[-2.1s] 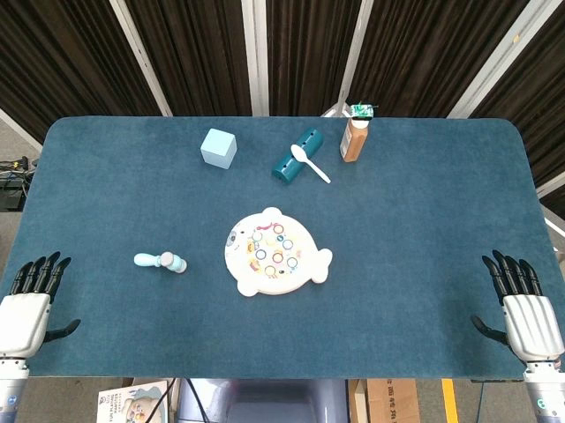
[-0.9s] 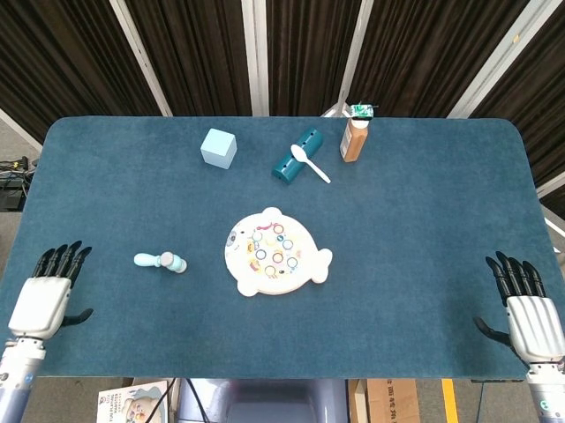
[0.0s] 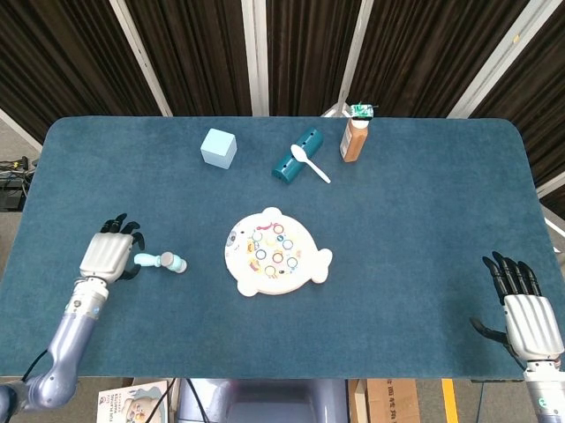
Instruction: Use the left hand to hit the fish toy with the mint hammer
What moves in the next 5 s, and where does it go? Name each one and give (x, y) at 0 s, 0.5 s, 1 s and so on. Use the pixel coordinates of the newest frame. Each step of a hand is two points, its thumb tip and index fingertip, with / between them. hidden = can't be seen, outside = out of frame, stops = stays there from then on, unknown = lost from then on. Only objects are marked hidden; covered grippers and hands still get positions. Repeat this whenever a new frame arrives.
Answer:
mint toy hammer: (162, 262) (162, 262) (162, 262) (162, 261) (163, 259) (165, 251) (180, 241) (215, 227) (236, 223) stops
left robot hand: (139, 266)/(143, 248) (154, 268)/(160, 253) (162, 269)/(167, 250) (164, 268)/(169, 251) (165, 266)/(169, 249) (168, 258)/(171, 241) (182, 249)/(186, 231) (216, 235)/(223, 217) (236, 230)/(244, 212) (241, 231)/(250, 213) (240, 232)/(248, 215)

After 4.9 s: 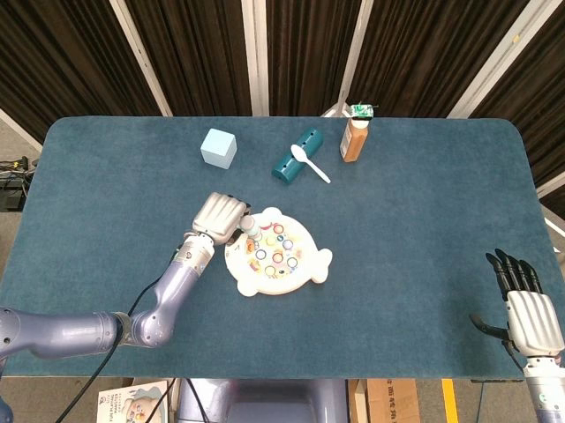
mint toy hammer: (239, 225) (239, 227) (249, 224) (258, 228) (259, 230) (245, 226) (186, 239) (160, 250) (167, 254) (167, 257) (164, 262)
left robot hand: (240, 232)/(248, 214) (240, 235)/(249, 217) (250, 232)/(258, 213) (258, 236)/(267, 218) (259, 238)/(268, 219) (246, 234)/(254, 215) (188, 247)/(194, 230) (163, 258)/(167, 241) (170, 262)/(175, 245) (170, 264)/(175, 247) (166, 270)/(172, 252)

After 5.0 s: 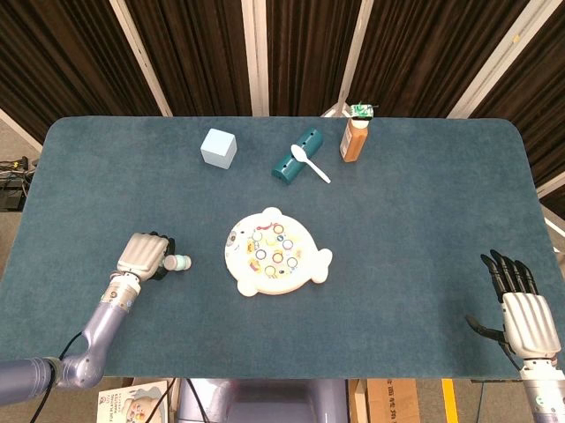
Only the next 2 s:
left robot hand: (166, 270)/(172, 252) (163, 271)/(172, 250) (168, 264)/(173, 246) (165, 266)/(171, 242) (137, 271)/(147, 212)

